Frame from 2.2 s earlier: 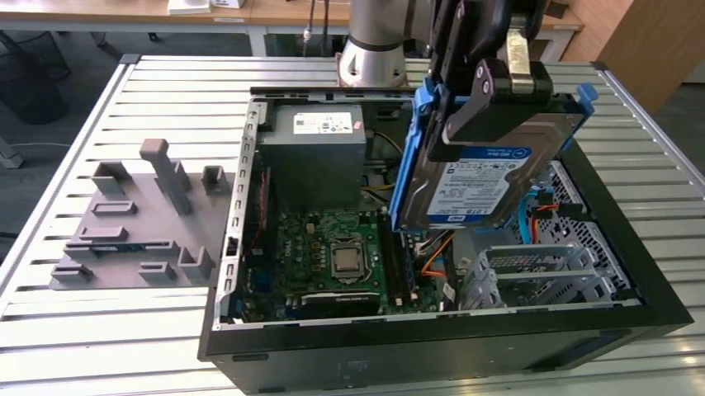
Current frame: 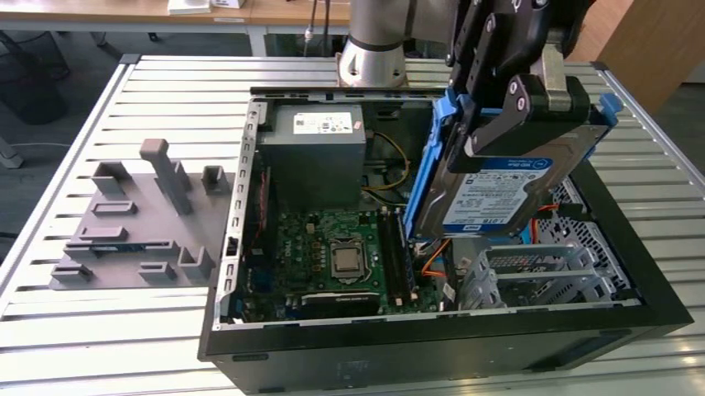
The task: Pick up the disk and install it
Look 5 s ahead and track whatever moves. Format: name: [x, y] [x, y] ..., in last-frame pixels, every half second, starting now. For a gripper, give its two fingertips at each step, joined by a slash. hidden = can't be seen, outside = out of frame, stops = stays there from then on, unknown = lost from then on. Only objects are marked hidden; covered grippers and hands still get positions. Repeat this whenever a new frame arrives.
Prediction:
hard disk in blue caddy: [504, 176] [509, 177] [513, 179] [516, 181] [519, 183] [522, 184] [524, 186] [529, 186] [533, 186] [538, 187] [542, 187]
gripper: [454, 138]/[462, 166] [459, 139]/[467, 167] [463, 141]/[471, 169] [465, 143]/[473, 171] [468, 145]/[477, 173] [471, 148]/[480, 175] [475, 150]/[484, 177] [481, 151]/[490, 178] [482, 151]/[491, 178] [486, 151]/[495, 178] [494, 151]/[504, 178]

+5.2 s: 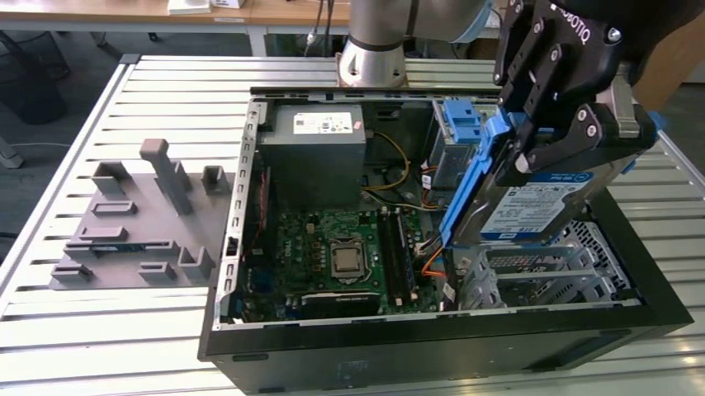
hard disk in blue caddy: [544, 187] [552, 188] [559, 189] [564, 189] [567, 189] [568, 190] [570, 191] [574, 192] [581, 194] [586, 195] [589, 195]
gripper: [498, 151]/[508, 179] [507, 152]/[518, 179] [515, 153]/[526, 180] [521, 153]/[533, 180] [523, 154]/[534, 181] [523, 154]/[535, 181] [524, 155]/[536, 182] [530, 157]/[543, 184] [538, 158]/[551, 185] [544, 160]/[557, 186] [545, 160]/[558, 187]

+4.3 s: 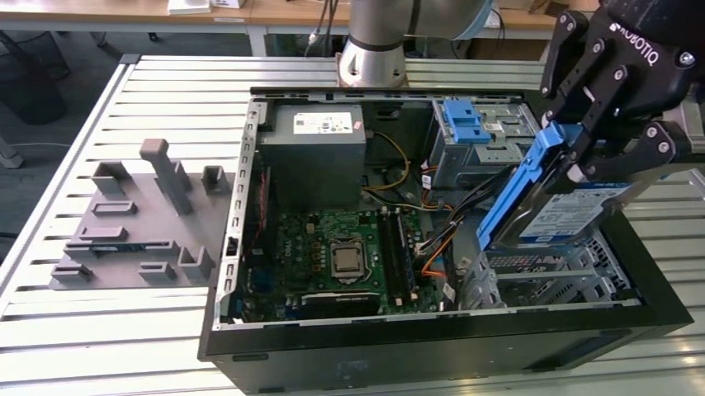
hard disk in blue caddy: [585, 195] [588, 195] [590, 195] [593, 196] [596, 197] [598, 201] [599, 205] [599, 208] [599, 211] stops
gripper: [542, 159]/[555, 186] [545, 160]/[558, 187] [545, 161]/[558, 187] [551, 161]/[564, 187] [556, 162]/[569, 189] [557, 167]/[571, 193] [559, 171]/[572, 198] [559, 175]/[573, 202] stops

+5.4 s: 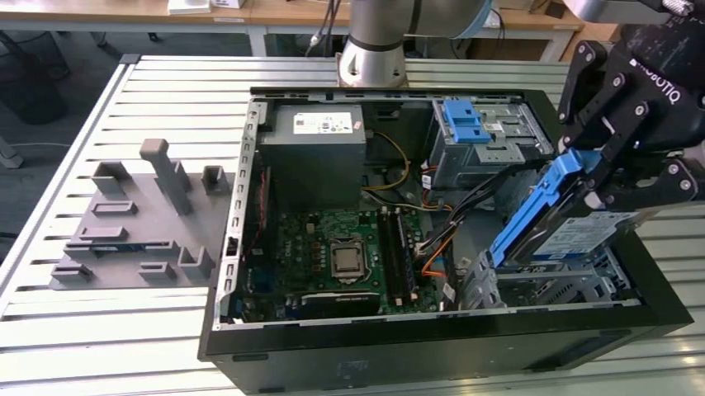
hard disk in blue caddy: [598, 217] [597, 217] [597, 218] [596, 219] [595, 219] [595, 220] [594, 221] [593, 223] [591, 225] stops
gripper: [558, 181]/[572, 209] [558, 183]/[572, 210] [557, 184]/[571, 211] [556, 184]/[570, 212] [556, 185]/[569, 212] [555, 186]/[569, 213] [554, 187]/[567, 214] [553, 189]/[567, 216] [552, 191]/[565, 218] [551, 193]/[564, 220] [549, 196]/[562, 223]

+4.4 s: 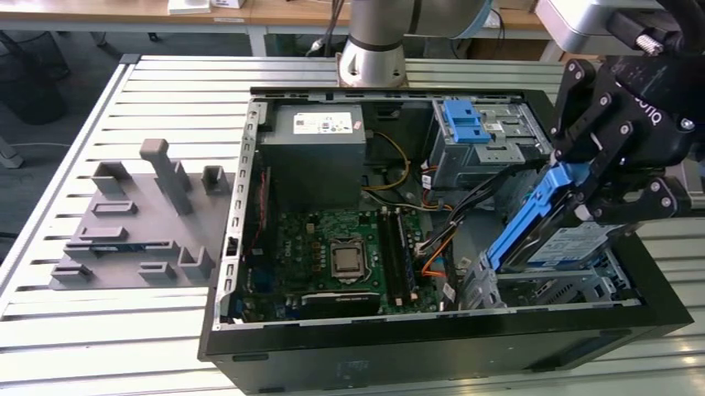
hard disk in blue caddy: [589, 227] [588, 229] [586, 231] [584, 233] [582, 235] stops
gripper: [551, 193]/[564, 220] [549, 196]/[562, 223] [548, 198]/[561, 225] [546, 201]/[559, 228] [545, 203]/[558, 230] stops

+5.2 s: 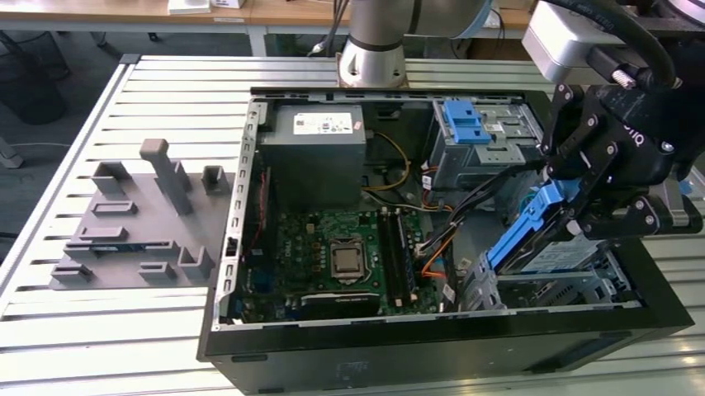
hard disk in blue caddy: [582, 239] [582, 239] [557, 258] [523, 283] stops
gripper: [545, 209]/[558, 236] [545, 209]/[558, 236] [545, 209]/[558, 236] [541, 209]/[557, 242] [538, 215]/[552, 248] [536, 225]/[546, 248] [538, 238]/[539, 240] stops

